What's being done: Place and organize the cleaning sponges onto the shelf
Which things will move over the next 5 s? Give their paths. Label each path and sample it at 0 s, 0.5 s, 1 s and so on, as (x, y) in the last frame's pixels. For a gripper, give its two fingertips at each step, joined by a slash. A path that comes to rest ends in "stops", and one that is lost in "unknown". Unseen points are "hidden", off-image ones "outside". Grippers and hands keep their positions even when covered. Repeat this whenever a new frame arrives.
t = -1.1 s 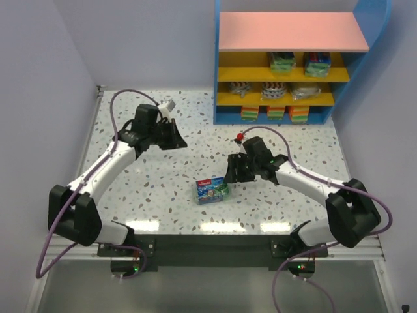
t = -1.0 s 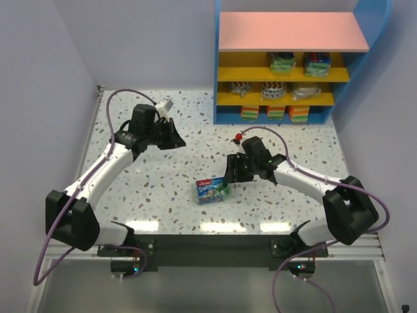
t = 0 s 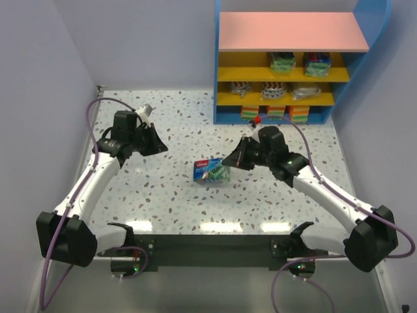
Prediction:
blue and green wrapped sponge pack: (211, 171) (233, 97) (244, 83) (251, 70) (245, 65) stops
robot's left gripper: (167, 148)/(167, 148) (165, 147)/(165, 147) (166, 150)/(166, 150) (167, 153)/(167, 153) (166, 153)/(166, 153) (166, 153)/(166, 153) (167, 153)/(167, 153) (166, 152)/(170, 151) (165, 153)/(179, 150) (168, 125)/(180, 123) (163, 110)/(174, 108)
robot's right gripper: (223, 162)/(223, 162) (251, 94)/(251, 95) (258, 81)/(258, 81) (266, 63)/(266, 63) (257, 62)/(257, 63) (253, 61)/(253, 61) (252, 59)/(252, 70) (258, 62)/(261, 82) (275, 149)/(289, 162) (290, 188)/(306, 202) (284, 188)/(303, 201)

